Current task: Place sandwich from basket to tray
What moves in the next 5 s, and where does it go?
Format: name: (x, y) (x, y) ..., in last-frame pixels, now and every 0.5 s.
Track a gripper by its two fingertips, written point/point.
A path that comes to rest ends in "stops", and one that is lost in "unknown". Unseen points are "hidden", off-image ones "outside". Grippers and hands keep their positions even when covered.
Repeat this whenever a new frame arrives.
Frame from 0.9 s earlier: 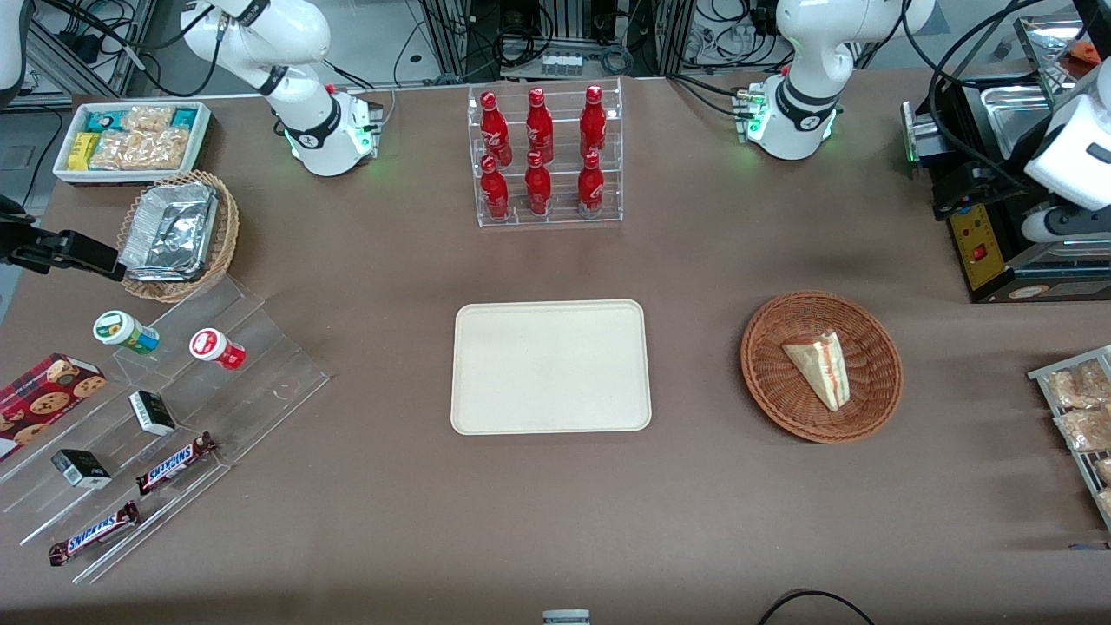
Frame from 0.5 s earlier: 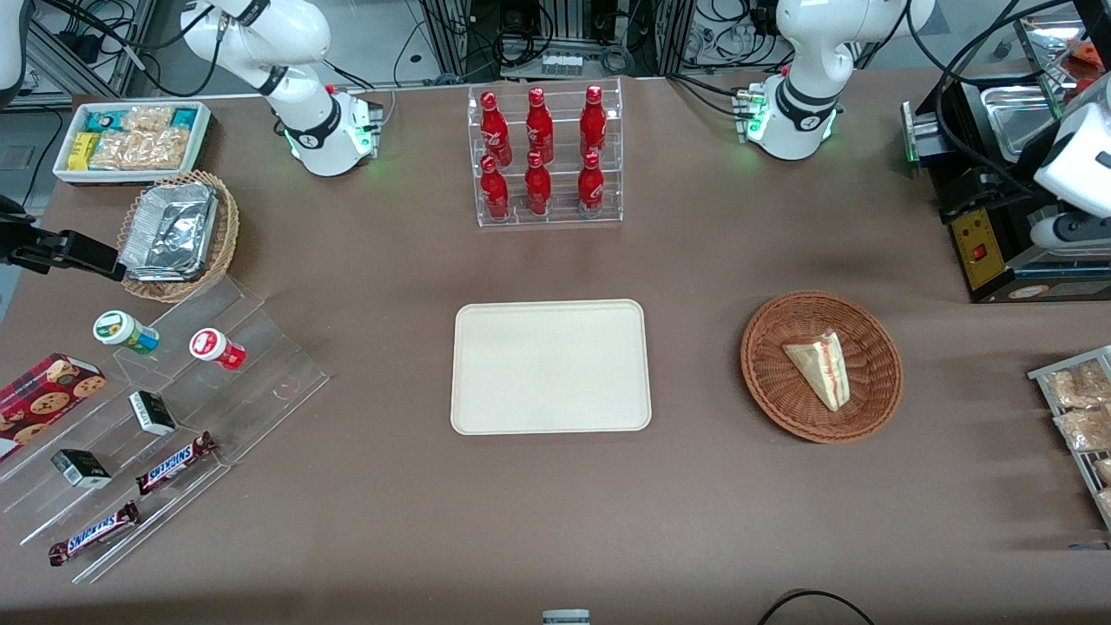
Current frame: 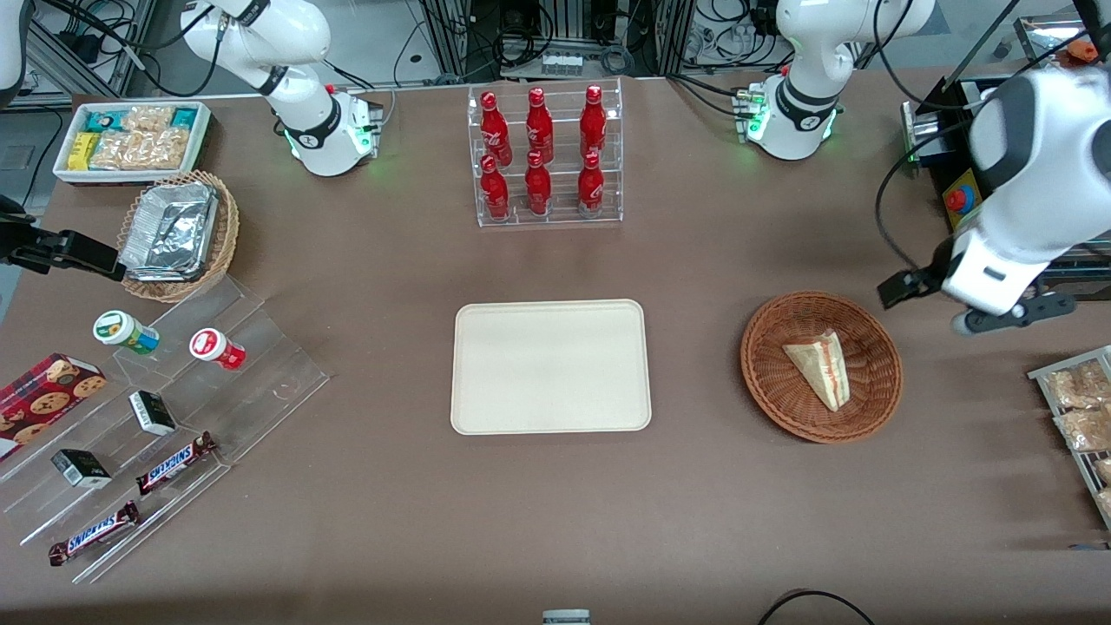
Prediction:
triangular sandwich: (821, 368) (821, 368) (821, 368) (821, 368) (785, 366) (717, 363) (650, 360) (593, 366) (583, 368) stops
gripper: (886, 303)/(944, 289) (834, 343)/(877, 319) (809, 357)/(851, 335) (801, 360)/(836, 342) (823, 348)/(836, 343) (771, 330)/(780, 329) (649, 326)/(658, 326) (590, 341)/(598, 341) (576, 348)/(584, 348) (565, 349)/(591, 350) (559, 346)/(609, 345)

